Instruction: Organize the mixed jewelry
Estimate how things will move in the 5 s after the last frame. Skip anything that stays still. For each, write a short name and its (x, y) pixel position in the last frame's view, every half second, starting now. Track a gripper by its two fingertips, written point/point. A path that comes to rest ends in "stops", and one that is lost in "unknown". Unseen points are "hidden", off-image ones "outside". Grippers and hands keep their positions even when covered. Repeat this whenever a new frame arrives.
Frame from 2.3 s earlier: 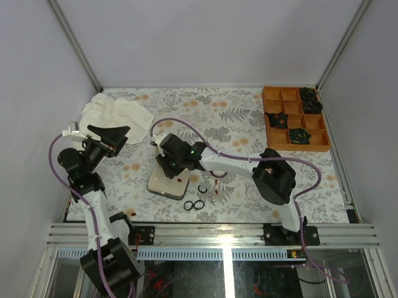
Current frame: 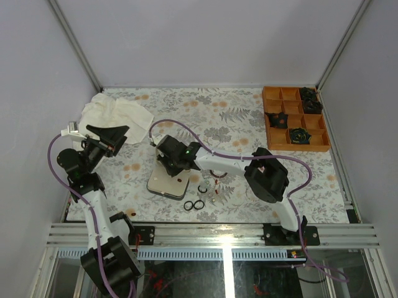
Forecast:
robot's right gripper: (169, 173)/(171, 171) (171, 169)/(173, 168) (170, 170)/(171, 168) (168, 170)/(169, 168) (168, 176)/(173, 170) (168, 161)/(175, 156) (178, 174)/(186, 170) (177, 174)/(185, 170) (174, 174)/(181, 170) stops

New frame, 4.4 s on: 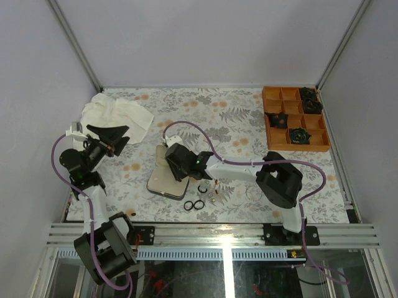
robot's left gripper: (129, 135)/(127, 125) (129, 135)/(127, 125) (129, 135)/(127, 125) (129, 135)/(127, 126) (129, 135)/(127, 126) (129, 135)/(127, 126) (129, 135)/(127, 126) (129, 135)/(127, 126) (129, 135)/(127, 125) (125, 136)/(122, 125) (116, 140)/(110, 129)
robot's right gripper: (175, 173)/(181, 169) (175, 174)/(180, 171) (174, 174)/(179, 170) (176, 173)/(180, 171) (175, 172)/(179, 169) (174, 181)/(177, 178) (177, 179)/(179, 177) (182, 175)/(183, 173) (179, 169)/(182, 166) (179, 173)/(182, 170) (174, 174)/(177, 171)

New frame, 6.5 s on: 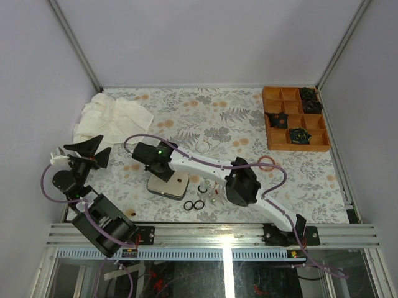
robot's left gripper: (108, 145)/(100, 135) (108, 145)/(100, 135) (108, 145)/(100, 135) (109, 145)/(100, 135) (111, 144)/(102, 134) (139, 136)/(139, 130) (192, 158)/(194, 155) (202, 156)/(202, 155) (203, 151)/(203, 150) (205, 154)/(206, 153) (207, 155)/(208, 154)
robot's right gripper: (169, 178)/(171, 174) (169, 180)/(171, 177) (169, 179)/(171, 176) (171, 177)/(173, 174) (177, 175)/(179, 172) (205, 149)/(209, 147) (211, 153)/(213, 152) (207, 158)/(209, 157) stops

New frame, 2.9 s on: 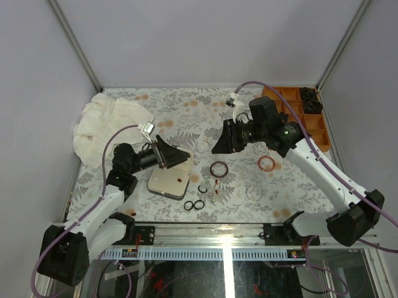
robot's left gripper: (188, 157)/(190, 154) (201, 158)/(202, 157) (202, 151)/(203, 150) (205, 153)/(206, 153) (207, 155)/(208, 154) (208, 154)/(208, 154) stops
robot's right gripper: (212, 151)/(215, 150) (208, 157)/(210, 157) (207, 158)/(209, 157) (207, 158)/(209, 157) (207, 158)/(209, 157) (207, 158)/(209, 157) (207, 157)/(209, 157) stops

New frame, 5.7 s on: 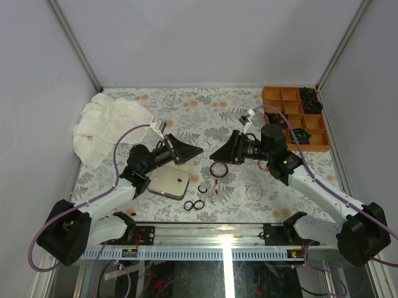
robot's left gripper: (203, 148)/(203, 148) (200, 145)/(200, 145) (200, 146)/(200, 146) (200, 146)/(200, 146) (200, 146)/(200, 146) (200, 145)/(200, 145) (199, 146)/(199, 146) (199, 146)/(199, 146) (195, 145)/(196, 143) (163, 139)/(163, 136) (150, 159)/(151, 155)
robot's right gripper: (211, 157)/(214, 158) (203, 152)/(206, 155) (202, 151)/(205, 154) (201, 150)/(203, 153) (200, 150)/(201, 152) (200, 150)/(201, 151) (199, 150)/(200, 151) (199, 149)/(200, 150) (200, 148)/(201, 149) (202, 151)/(203, 152) (208, 162)/(210, 163)

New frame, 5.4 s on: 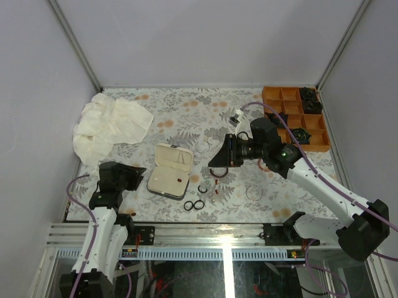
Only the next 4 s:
cream jewelry case: (170, 171) (172, 171) (177, 171) (188, 171) (190, 171) stops
small black ring: (203, 189) (203, 189) (204, 189) (211, 190) (214, 191) stops
robot's left gripper: (143, 175)/(145, 169) (144, 181)/(145, 178) (155, 179)/(156, 176) (169, 181)/(170, 178) (164, 173)/(166, 169) (158, 166)/(160, 160) stops
robot's right gripper: (209, 165)/(211, 165) (209, 166)/(211, 166) (208, 167)/(210, 167) (211, 167)/(214, 167) (210, 177)/(213, 176) (202, 179)/(206, 178) (200, 180)/(203, 178) stops

